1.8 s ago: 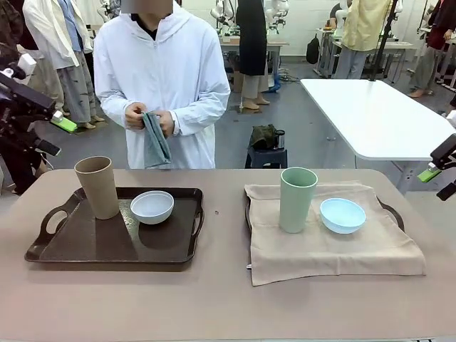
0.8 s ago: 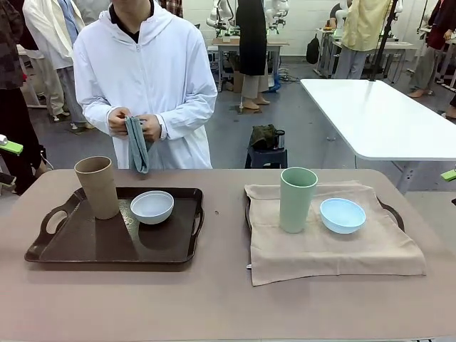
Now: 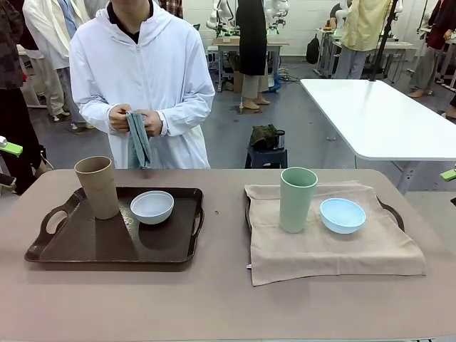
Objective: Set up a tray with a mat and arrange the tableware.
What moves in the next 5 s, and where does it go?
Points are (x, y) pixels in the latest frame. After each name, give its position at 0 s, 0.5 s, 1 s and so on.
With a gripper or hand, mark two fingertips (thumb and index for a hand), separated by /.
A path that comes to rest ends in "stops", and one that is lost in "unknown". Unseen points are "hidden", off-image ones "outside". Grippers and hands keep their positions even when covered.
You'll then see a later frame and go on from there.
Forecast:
teal cloth mat: (139, 142) (144, 141) (149, 141) (155, 140) (152, 137) (150, 134) (146, 133) (142, 135) (147, 133) (151, 131) (150, 128)
hand on the left: (129, 109)/(128, 116) (131, 108)/(130, 114) (133, 107)/(131, 113) (135, 105)/(133, 111) (119, 98)/(117, 104) (102, 91)/(102, 97) (99, 83)/(100, 90) (114, 76)/(115, 82) (126, 76)/(123, 83) (138, 76)/(132, 83) (135, 75)/(126, 83)
hand on the right: (138, 111)/(144, 120) (148, 111)/(154, 119) (157, 110)/(164, 118) (167, 110)/(174, 116) (184, 113)/(185, 121) (201, 117)/(197, 125) (203, 125)/(198, 133) (186, 133)/(183, 140) (173, 113)/(169, 119) (160, 93)/(156, 98) (160, 93)/(156, 98)
robot's left gripper: (21, 154)/(14, 182) (21, 154)/(14, 182) (21, 154)/(14, 182) (21, 154)/(14, 182) (20, 141)/(17, 154) (15, 131)/(14, 125) (20, 141)/(23, 133) (15, 146)/(20, 139) (17, 145)/(22, 137) (36, 154)/(43, 137) (39, 172)/(54, 154)
robot's right gripper: (455, 203)/(443, 179) (455, 203)/(443, 179) (455, 203)/(443, 179) (455, 203)/(443, 179) (426, 171)/(410, 150) (342, 141)/(315, 125) (274, 141)/(246, 134) (254, 148)/(228, 140) (251, 149)/(226, 142) (233, 176)/(208, 171) (209, 186)/(185, 182)

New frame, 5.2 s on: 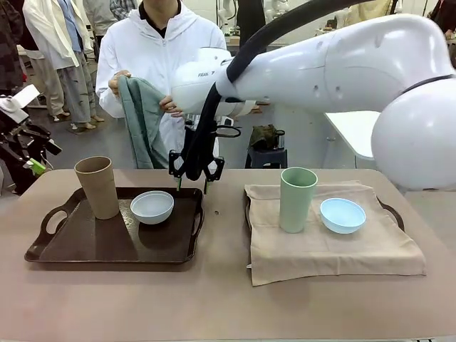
brown cup: (98, 188) (98, 188) (98, 188) (98, 188) (98, 188) (99, 188) (100, 187) (101, 187) (105, 186) stops
teal cloth mat: (148, 127) (150, 125) (159, 128) (165, 130) (167, 132) (166, 134) (165, 136) (164, 138) (163, 135) (162, 126) (148, 124)
hand on the left: (129, 75)/(120, 83) (128, 79)/(118, 88) (144, 84)/(139, 91) (153, 89)/(152, 94) (152, 91)/(150, 97) (141, 94)/(140, 100) (129, 96)/(129, 103) (117, 97)/(117, 104) (102, 87)/(100, 97) (101, 75)/(100, 85) (81, 71)/(84, 79)
hand on the right: (163, 98)/(160, 103) (171, 93)/(167, 98) outside outside outside outside outside outside outside (235, 80)/(232, 87) (208, 74)/(204, 83)
robot's left gripper: (45, 171)/(60, 154) (47, 171)/(62, 153) (50, 172)/(65, 155) (47, 182)/(65, 166) (59, 188)/(76, 174) (69, 190)/(83, 175) (82, 196)/(96, 178) (90, 199)/(103, 181) (99, 201)/(113, 183) (106, 203)/(118, 187) (113, 198)/(115, 195)
robot's right gripper: (203, 193)/(179, 190) (195, 199)/(171, 196) (196, 198)/(172, 196) (193, 196)/(168, 195) (193, 203)/(169, 201) (192, 207)/(168, 206) (188, 208)/(164, 207) (184, 209)/(160, 208) (183, 208)/(159, 207) (179, 209)/(165, 208) (172, 205)/(171, 205)

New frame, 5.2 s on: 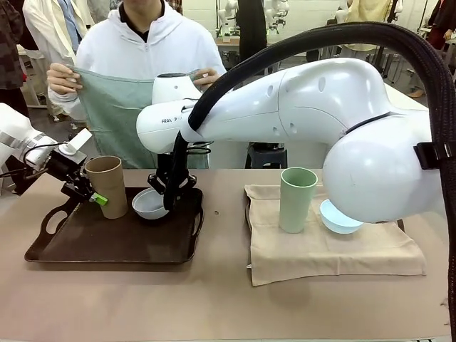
brown cup: (108, 187) (93, 176) (68, 140) (64, 132) (60, 123) (56, 117) stops
white bowl: (153, 203) (155, 194) (147, 162) (141, 157) (135, 151) (130, 147) stops
teal cloth mat: (142, 123) (138, 125) (138, 125) (132, 144) (127, 164) (122, 185) (119, 214) (117, 237) (118, 235) (119, 228) (119, 230)
hand on the left: (73, 70)/(78, 76) (66, 73)/(69, 80) (63, 72)/(66, 80) (55, 100)/(56, 109) (47, 128)/(45, 138) (39, 158)/(34, 170) (30, 193)/(21, 214) (30, 215)/(21, 239) (66, 184)/(66, 194) (81, 170)/(73, 174) outside
hand on the right: (197, 72)/(193, 81) (203, 75)/(199, 84) (207, 83)/(202, 92) (204, 111)/(200, 120) (202, 139)/(197, 147) (198, 167)/(194, 176) (185, 198)/(189, 211) (181, 216)/(189, 231) (203, 184)/(206, 194) (198, 172)/(204, 175) outside
robot's left gripper: (105, 203)/(117, 187) (90, 194)/(104, 177) (66, 161)/(82, 142) (56, 139)/(72, 119) stops
robot's right gripper: (174, 205)/(172, 205) (176, 196)/(175, 196) (172, 166)/(170, 166) (158, 150)/(156, 150) stops

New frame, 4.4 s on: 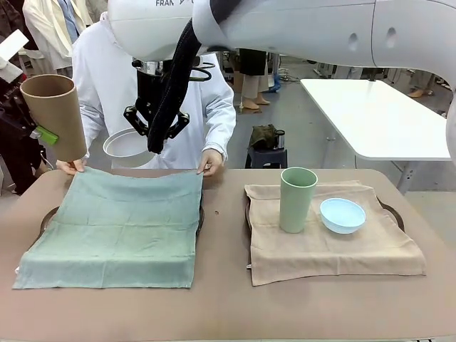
brown cup: (56, 117) (56, 117) (56, 117) (58, 131) (64, 163) (68, 173) (74, 181) (80, 188) (87, 196) stops
white bowl: (130, 147) (130, 147) (129, 147) (132, 155) (143, 182) (148, 198) (152, 203) (153, 206) (156, 208) stops
robot's left gripper: (57, 140)/(73, 120) (57, 140)/(73, 120) (57, 140)/(73, 120) (57, 152)/(74, 133) (62, 185)/(80, 168) (63, 189)/(81, 172) (69, 198)/(86, 181) (77, 206)/(93, 186) (82, 214)/(99, 193) (80, 213)/(97, 192) (59, 208)/(76, 190)
robot's right gripper: (158, 151)/(156, 151) (158, 151)/(156, 151) (158, 151)/(156, 151) (157, 157)/(155, 157) (169, 194)/(167, 194) (169, 199)/(167, 199) (173, 206)/(172, 206) (173, 212)/(172, 211) (181, 212)/(169, 210) (188, 215)/(171, 212) (203, 199)/(172, 197)

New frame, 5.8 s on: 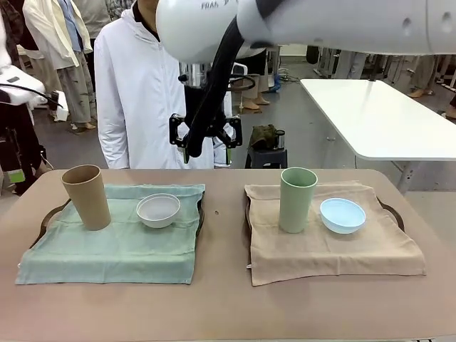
robot's left gripper: (20, 179)/(18, 156) (56, 156)/(44, 140) (65, 146)/(50, 134) (64, 149)/(49, 135) (64, 149)/(49, 135) (64, 149)/(49, 136) (70, 152)/(41, 146) (68, 138)/(45, 148) (40, 131)/(32, 150) (41, 133)/(33, 151) (20, 121)/(16, 147)
robot's right gripper: (226, 163)/(188, 162) (229, 153)/(190, 151) (228, 153)/(189, 151) (228, 153)/(188, 151) (228, 153)/(188, 151) (229, 152)/(189, 150) (266, 152)/(227, 143) (322, 164)/(288, 144) (378, 172)/(348, 145) (367, 173)/(336, 147) (405, 167)/(380, 138)

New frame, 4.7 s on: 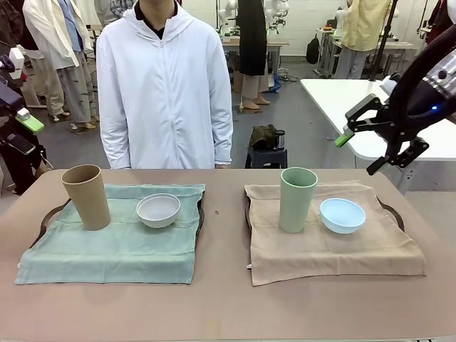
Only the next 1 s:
robot's left gripper: (40, 132)/(33, 151) (1, 120)/outside outside
robot's right gripper: (368, 172)/(337, 146) (443, 164)/(425, 131) outside

